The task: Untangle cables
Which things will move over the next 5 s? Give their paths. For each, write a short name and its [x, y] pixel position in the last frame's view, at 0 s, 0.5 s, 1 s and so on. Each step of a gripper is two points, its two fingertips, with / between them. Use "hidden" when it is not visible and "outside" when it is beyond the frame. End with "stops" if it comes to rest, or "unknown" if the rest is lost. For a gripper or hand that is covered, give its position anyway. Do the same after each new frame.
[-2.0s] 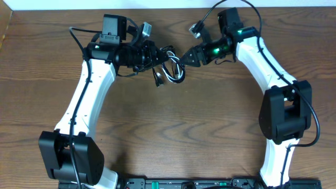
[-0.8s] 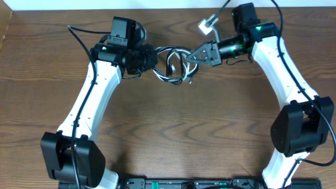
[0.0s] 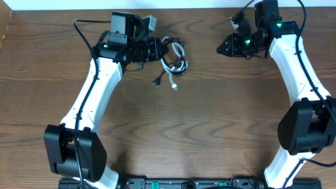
white cable: [174, 62] [179, 55] [193, 55] [215, 64] [224, 72] [224, 72] [218, 69] [210, 67] [204, 67] [203, 67] [202, 70]
black cable: [172, 61] [178, 54] [193, 53] [216, 62] [223, 71] [223, 71] [216, 68] [208, 66] [202, 66] stops
black cable: [170, 61] [176, 53] [191, 52] [214, 61] [222, 70] [222, 70] [215, 67] [207, 65] [201, 64] stops
robot's left gripper: [169, 48]/[170, 48] [174, 40]/[174, 40] [173, 40]/[174, 40] [170, 39]/[170, 39] [169, 46]/[173, 45] [170, 50]/[174, 50] [168, 52]/[173, 52] [168, 52]/[172, 52] [177, 57]/[189, 57] [187, 49]/[204, 47] [204, 52]/[205, 52]
robot's right gripper: [216, 50]/[220, 50] [186, 51]/[194, 50] [201, 51]/[213, 53] [230, 58]/[230, 58] [226, 52]/[235, 55] [213, 58]/[220, 62] [205, 60]/[205, 60] [202, 41]/[202, 41] [204, 39]/[204, 39] [205, 39]/[205, 39] [207, 36]/[207, 36]

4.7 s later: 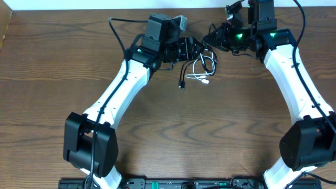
white cable: [203, 67] [201, 71] [199, 66] [198, 62] [202, 64] [209, 69] [212, 69] [212, 66] [212, 67] [213, 68] [216, 73]
black cable: [201, 64] [199, 66] [198, 61] [199, 59] [201, 59] [208, 64] [211, 67] [209, 67] [210, 67] [212, 68] [215, 70]
black cable: [200, 63] [198, 65] [197, 60] [197, 57] [200, 58] [207, 63] [210, 66] [208, 65] [209, 66] [211, 66] [214, 68]
robot's left gripper: [193, 49]/[205, 47] [205, 57]/[206, 56] [207, 60]/[208, 60] [204, 42]/[205, 42] [206, 43]/[207, 43] [187, 33]/[188, 32] [200, 56]/[201, 55] [214, 71]/[216, 72] [217, 65]/[221, 67] [219, 67]/[229, 72] [222, 71]/[223, 72]
robot's right gripper: [205, 39]/[205, 39] [211, 32]/[211, 32] [241, 40]/[243, 41] [218, 49]/[229, 53] [209, 55]/[219, 58] [242, 69]/[242, 69] [217, 64]/[217, 64] [222, 54]/[222, 54] [219, 53]/[219, 53] [219, 53]/[219, 53] [229, 56]/[229, 56]

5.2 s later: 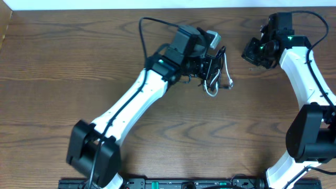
white cable: [218, 76] [202, 74] [201, 72] [210, 66] [208, 72] [203, 72] [208, 70] [209, 69] [211, 69] stops
black cable: [216, 71] [202, 69] [201, 69] [212, 64] [209, 71] [206, 72] [211, 71] [210, 70] [211, 70] stops
black cable: [216, 69] [202, 68] [201, 68] [211, 62] [208, 71] [206, 72] [212, 71] [213, 71] [215, 73] stops
robot's left gripper: [222, 66]/[222, 66] [209, 61]/[209, 61] [209, 59]/[210, 59] [209, 59]/[210, 59] [205, 67]/[206, 67] [189, 73]/[191, 73] [191, 77]/[199, 76] [189, 73]/[200, 73] [191, 80]/[204, 80] [202, 74]/[212, 80] [203, 75]/[212, 82]
robot's right gripper: [244, 56]/[244, 56] [220, 51]/[234, 52] [203, 59]/[215, 56] [222, 57]/[226, 58] [227, 65]/[228, 66] [227, 68]/[227, 68] [223, 65]/[223, 65] [221, 64]/[221, 64] [221, 66]/[221, 66] stops

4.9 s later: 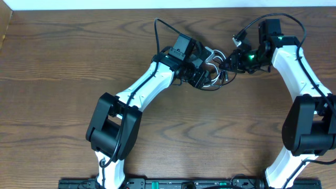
white cable: [212, 69] [213, 71] [210, 78] [209, 80] [204, 80] [199, 79] [197, 76] [196, 68] [186, 63] [171, 70] [166, 57]
black cable: [212, 70] [213, 73] [209, 79] [207, 80] [203, 79] [198, 78] [197, 74] [194, 66] [183, 61] [173, 65] [169, 55]
black cable: [216, 73] [218, 75] [213, 77] [211, 75] [207, 73] [202, 70] [202, 69] [199, 64] [185, 55] [172, 52] [170, 42]
robot's left gripper: [203, 74]/[212, 81] [206, 79]/[213, 84] [214, 83]/[219, 89] [188, 70]/[197, 73] [185, 80]/[193, 81] [187, 82]/[188, 82] [194, 54]/[195, 54] [196, 47]/[197, 47] [157, 27]/[158, 27] [154, 20]/[155, 20] outside
robot's right gripper: [221, 67]/[221, 67] [221, 67]/[221, 67] [225, 66]/[232, 69] [228, 64]/[240, 70] [228, 65]/[240, 70] [228, 63]/[240, 69] [211, 58]/[219, 59] [200, 60]/[212, 62] [242, 63]/[243, 64] [211, 56]/[221, 57] [196, 55]/[205, 54]

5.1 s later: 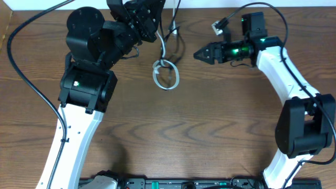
white cable: [165, 54] [171, 62] [170, 46] [160, 42] [163, 59] [165, 61] [171, 61] [167, 62] [163, 63] [160, 64] [160, 64]
black cable: [169, 53] [173, 61] [190, 54] [221, 62] [213, 64] [205, 65] [202, 67] [199, 69] [195, 72] [192, 74] [192, 74]
black cable: [171, 39] [171, 45] [184, 38] [213, 48] [212, 44] [203, 50] [201, 50] [203, 52] [206, 53] [209, 55] [209, 55]
robot's left gripper: outside outside outside [113, 16]/[113, 16] [142, 34]/[158, 31] [163, 43]/[180, 41] [184, 58]/[198, 57] [156, 59]/[171, 58] [164, 60]/[177, 59] [179, 71]/[192, 71] [182, 73]/[192, 73]
robot's right gripper: [193, 55]/[202, 54] [166, 58]/[178, 58] [210, 67]/[220, 70] [231, 72]/[231, 72] [215, 65]/[215, 65] [211, 61]/[211, 61] [206, 62]/[206, 62] [260, 41]/[260, 41] [266, 42]/[266, 42] stops

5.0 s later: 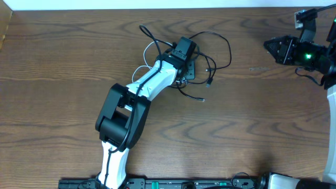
white cable: [160, 64] [160, 64] [165, 64] [169, 65] [170, 66] [165, 72] [169, 71] stops
black cable: [192, 74] [194, 74] [189, 72] [184, 70] [175, 67] [173, 83] [180, 86] stops
black cable: [209, 55] [211, 56] [200, 50] [190, 44] [183, 42] [173, 28] [134, 22] [156, 32] [173, 47] [169, 59] [203, 27]
robot's left gripper: [182, 73]/[192, 73] [190, 76]/[191, 76] [199, 26]/[200, 26] [198, 2]/[199, 2] outside outside outside outside [161, 10]/[162, 11] [175, 15]/[175, 15] [174, 12]/[176, 19]
robot's right gripper: [265, 44]/[265, 44] [265, 44]/[268, 44] [256, 43]/[261, 44] [210, 49]/[226, 47] [188, 46]/[201, 43] [190, 64]/[202, 68] [211, 66]/[225, 71] [195, 51]/[209, 50] [189, 45]/[191, 27] [181, 34]/[181, 34] outside

